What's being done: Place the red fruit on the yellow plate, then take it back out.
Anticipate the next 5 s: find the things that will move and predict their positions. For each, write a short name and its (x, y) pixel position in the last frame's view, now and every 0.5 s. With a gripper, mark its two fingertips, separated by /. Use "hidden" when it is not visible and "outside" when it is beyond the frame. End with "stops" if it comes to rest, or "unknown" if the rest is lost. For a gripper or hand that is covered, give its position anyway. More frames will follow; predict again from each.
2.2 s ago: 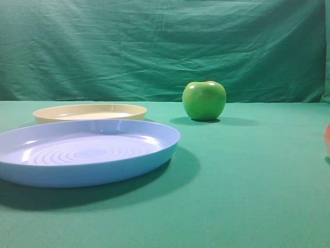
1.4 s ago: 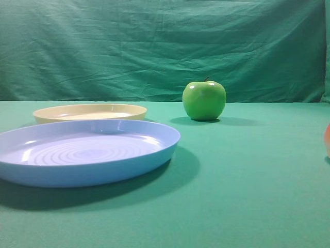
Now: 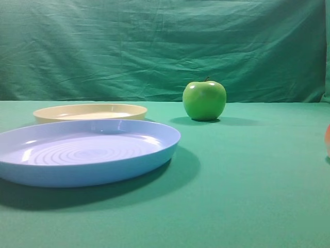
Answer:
red fruit: (329, 139) (329, 139) (329, 139) (327, 135) (308, 99) (288, 63) (157, 5) (96, 64) (88, 94) (86, 107) (86, 107)
black robot gripper: outside outside outside (326, 103)/(328, 98) (299, 87)/(315, 80) (272, 70)/(302, 61) outside (81, 69)/(107, 60) (70, 91)/(110, 84) (74, 65)/(120, 66) outside

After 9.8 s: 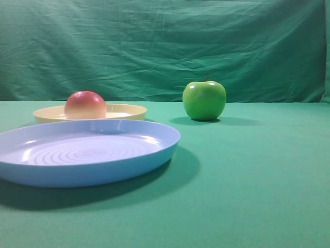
black robot gripper: outside outside outside outside (100, 15)/(146, 24) (74, 53)/(121, 60) (63, 90)/(108, 92) (73, 111)/(107, 107) (81, 113)/(104, 105) outside outside

